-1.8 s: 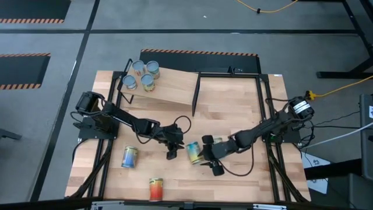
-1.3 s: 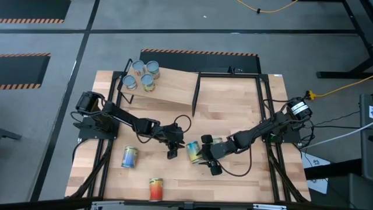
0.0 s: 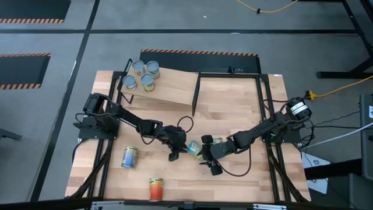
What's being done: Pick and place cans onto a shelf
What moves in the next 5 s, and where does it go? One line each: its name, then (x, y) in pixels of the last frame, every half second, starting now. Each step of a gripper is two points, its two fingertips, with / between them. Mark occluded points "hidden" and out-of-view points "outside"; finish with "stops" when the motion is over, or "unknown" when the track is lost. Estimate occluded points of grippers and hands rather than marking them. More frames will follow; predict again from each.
teal and yellow can: (196, 150) (197, 146) (196, 143) (196, 143) (196, 143) (196, 143) (197, 143) stops
robot's left gripper: (188, 149)/(188, 152) (190, 148)/(189, 151) (190, 148)/(189, 151) (190, 147)/(189, 151) (190, 147)/(189, 151) (190, 146)/(190, 149) (191, 143)/(192, 145) stops
robot's right gripper: (200, 164)/(197, 155) (200, 164)/(197, 155) (201, 160)/(199, 152) (202, 146)/(202, 138) (203, 144)/(203, 136) (202, 146)/(202, 138) (201, 146)/(202, 138) (201, 146)/(202, 138) (201, 146)/(202, 138) (202, 149)/(202, 140) (211, 146)/(211, 138)

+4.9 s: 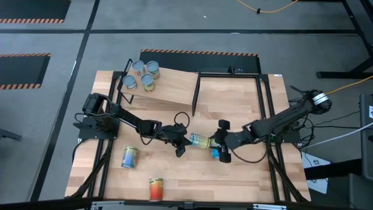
teal and yellow can: (199, 141) (199, 139) (188, 114) (178, 79) (174, 63) (171, 66) (170, 75) (169, 76) (167, 75) stops
robot's left gripper: (192, 143)/(192, 143) (190, 141)/(190, 141) (179, 119)/(179, 119) (169, 86)/(169, 86) (168, 62)/(168, 62) (164, 72)/(164, 72) (166, 77)/(166, 77) (164, 78)/(164, 78) (164, 77)/(164, 78) (167, 75)/(168, 76) (168, 79)/(168, 80)

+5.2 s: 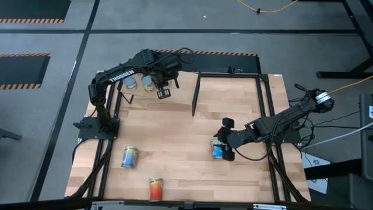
robot's left gripper: (164, 84)/(164, 84) (163, 81)/(163, 81) (162, 83)/(162, 83) (169, 79)/(169, 79) (177, 73)/(177, 73) (177, 101)/(177, 101) (172, 123)/(173, 126) (164, 128)/(163, 134) (148, 136)/(147, 142) (138, 142)/(137, 147) (134, 147)/(134, 152)

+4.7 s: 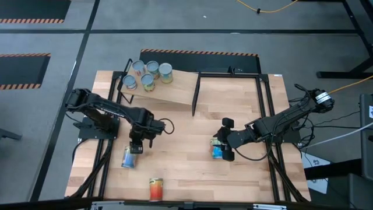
blue can with pale green top: (129, 157) (129, 157) (129, 157) (128, 158) (127, 158) (126, 159) (125, 159) (124, 159) (122, 161) (119, 163) (115, 164)
robot's left gripper: (134, 144)/(134, 149) (134, 148)/(134, 152) (132, 148)/(133, 153) (132, 149)/(133, 153) (132, 150)/(132, 151) (132, 151)/(132, 151) (132, 149)/(133, 151) (128, 148)/(129, 152) (121, 151)/(123, 155) (121, 154)/(122, 156) (122, 156)/(122, 156)

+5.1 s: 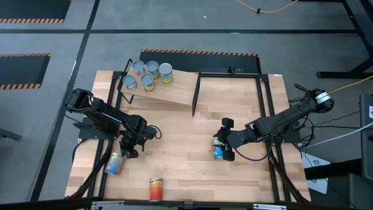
blue can with pale green top: (114, 164) (114, 164) (128, 159) (144, 150) (159, 138) (161, 137) (161, 137) hidden hidden hidden hidden
robot's left gripper: (122, 156)/(122, 156) (122, 157)/(122, 157) (137, 153)/(137, 153) (152, 144)/(152, 144) (164, 131)/(164, 131) (167, 130)/(167, 130) (166, 133)/(166, 134) (165, 135)/(165, 139) (163, 138)/(163, 143) (160, 137)/(161, 142) (159, 136)/(159, 139)

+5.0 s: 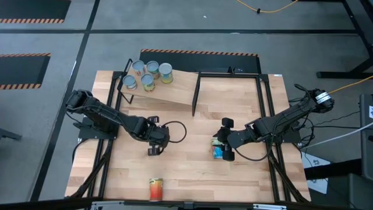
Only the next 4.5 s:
blue can with pale green top: hidden hidden (163, 131) (174, 114) (176, 92) hidden hidden hidden hidden hidden
robot's left gripper: (159, 136)/(159, 139) (160, 137)/(160, 137) (162, 132)/(162, 132) (169, 117)/(169, 117) (171, 91)/(171, 91) (166, 87)/(166, 87) (167, 88)/(167, 88) (166, 87)/(167, 89) (167, 84)/(168, 89) (172, 87)/(173, 92)

